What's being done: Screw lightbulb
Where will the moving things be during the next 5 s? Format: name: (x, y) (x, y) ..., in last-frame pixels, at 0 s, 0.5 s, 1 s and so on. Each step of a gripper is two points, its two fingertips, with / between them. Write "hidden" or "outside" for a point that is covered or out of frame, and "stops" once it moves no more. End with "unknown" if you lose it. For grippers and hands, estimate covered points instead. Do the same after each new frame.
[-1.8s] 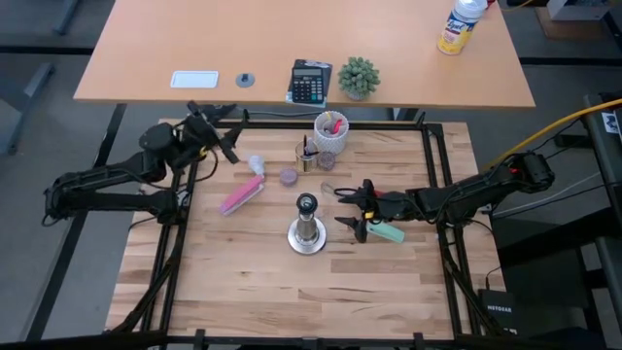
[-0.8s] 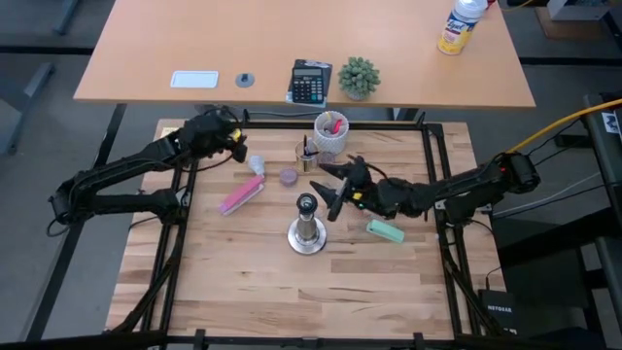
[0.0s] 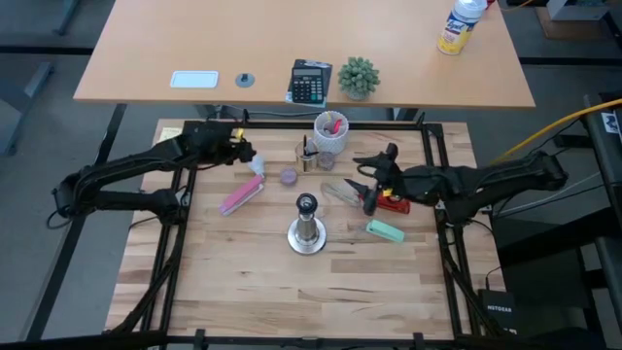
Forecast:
white lightbulb: (257, 165) hidden (262, 166) (269, 166) (272, 166) hidden hidden hidden hidden (268, 127) (252, 112)
robot's left gripper: (247, 154)/(256, 154) (251, 171)/(262, 171) (254, 171)/(265, 171) (255, 167)/(265, 165) (263, 166)/(273, 165) (264, 169)/(274, 169) (268, 170)/(278, 170) (269, 168)/(275, 168) (274, 165)/(278, 165) (270, 139)/(275, 139) (258, 125)/(261, 126)
robot's right gripper: (346, 179)/(354, 160) (352, 183)/(360, 164) (352, 183)/(360, 164) (353, 183)/(360, 165) (353, 184)/(361, 165) (353, 184)/(360, 164) (353, 184)/(361, 165) (353, 184)/(361, 165) (353, 184)/(361, 165) (353, 184)/(360, 165) (351, 199)/(354, 179)

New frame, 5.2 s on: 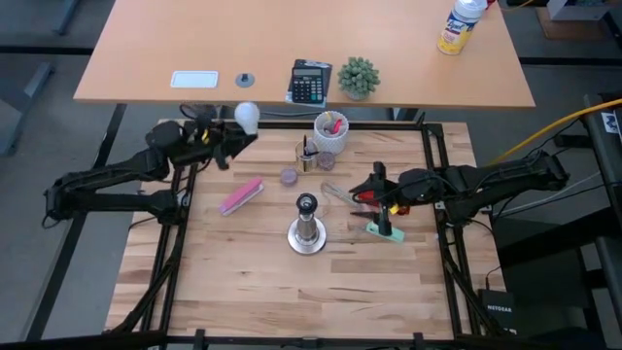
white lightbulb: (247, 118) (256, 157) (280, 180) (293, 186) (299, 187) (300, 188) stops
robot's left gripper: (257, 133)/(258, 137) (269, 166)/(267, 174) (292, 190)/(289, 198) (305, 194)/(302, 203) (309, 196)/(307, 204) (310, 195)/(308, 204) (310, 196)/(309, 205) stops
robot's right gripper: (351, 214)/(350, 194) (334, 214)/(333, 193) (333, 189)/(335, 168) (329, 178)/(333, 158) (335, 168)/(338, 147) (318, 170)/(324, 147) (302, 172)/(307, 147) (297, 177)/(302, 153) (296, 182)/(301, 159) (295, 190)/(299, 167) (296, 190)/(300, 167)

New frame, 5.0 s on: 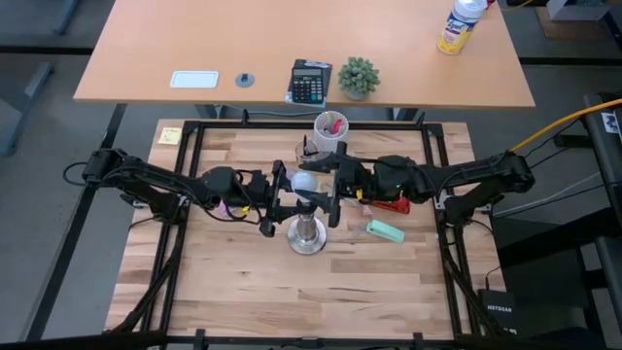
white lightbulb: (304, 187) (304, 191) (304, 194) (303, 196) (304, 196) (304, 199) stops
robot's left gripper: (311, 193)/(308, 209) (309, 191)/(306, 208) (305, 193)/(302, 210) (301, 191)/(298, 208) (301, 191)/(298, 208) (292, 187)/(289, 205) (285, 182)/(281, 200) (271, 191)/(266, 210) (284, 199)/(279, 218) stops
robot's right gripper: (296, 190)/(300, 167) (296, 199)/(297, 175) (299, 201)/(300, 177) (301, 200)/(301, 177) (304, 194)/(305, 170) (311, 189)/(312, 165) (311, 194)/(311, 169) (319, 227)/(315, 199) (307, 225)/(307, 197) (306, 212)/(309, 185) (306, 212)/(309, 184)

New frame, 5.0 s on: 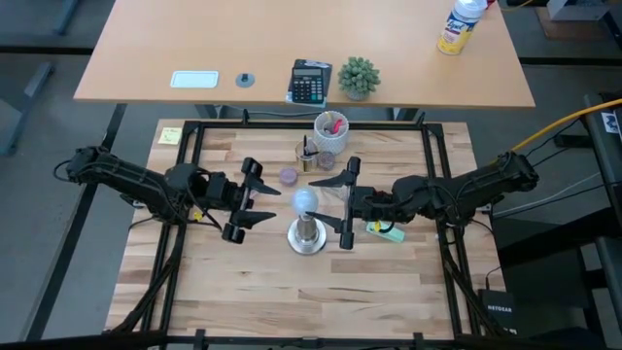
robot's left gripper: (280, 196)/(276, 215) (278, 205)/(272, 224) (287, 222)/(281, 238) (289, 220)/(287, 227) (291, 214)/(290, 218) (292, 212)/(291, 216) (285, 203)/(285, 207) (295, 181)/(295, 184) (295, 185)/(295, 189) (295, 186)/(295, 190) (296, 180)/(296, 184)
robot's right gripper: (306, 212)/(309, 184) (311, 220)/(310, 197) (307, 222)/(307, 222) (305, 214)/(305, 213) (305, 204)/(305, 203) (305, 204)/(305, 203) (305, 204)/(305, 203) (305, 204)/(305, 203) (306, 200)/(306, 199) stops

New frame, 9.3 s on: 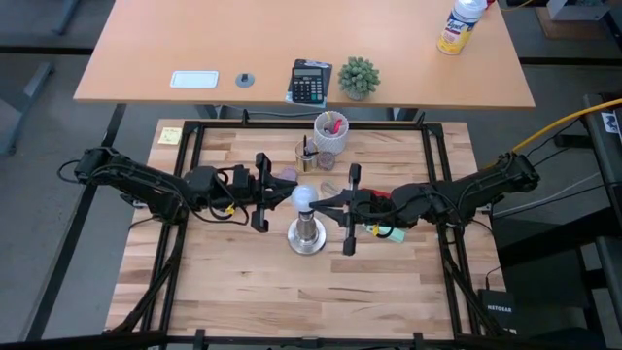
white lightbulb: (304, 199) (305, 198) (305, 196) (307, 204) (319, 251) (330, 299) (327, 309) (320, 311) (316, 313) (313, 316) (320, 309)
robot's left gripper: (298, 193)/(298, 197) (298, 194)/(298, 197) (296, 196)/(296, 200) (296, 206)/(296, 210) (295, 202)/(296, 206) (295, 193)/(295, 197) (296, 203)/(296, 207) (292, 215)/(292, 219) (290, 224)/(289, 228) (291, 228)/(291, 232) (293, 233)/(292, 237)
robot's right gripper: (308, 199)/(308, 198) (309, 197)/(310, 196) (310, 195)/(310, 194) (313, 187)/(313, 186) (314, 188)/(314, 187) (314, 195)/(315, 194) (352, 263)/(352, 263) (361, 290)/(361, 290) (350, 314)/(350, 313) (343, 312)/(343, 312) (336, 318)/(336, 318)

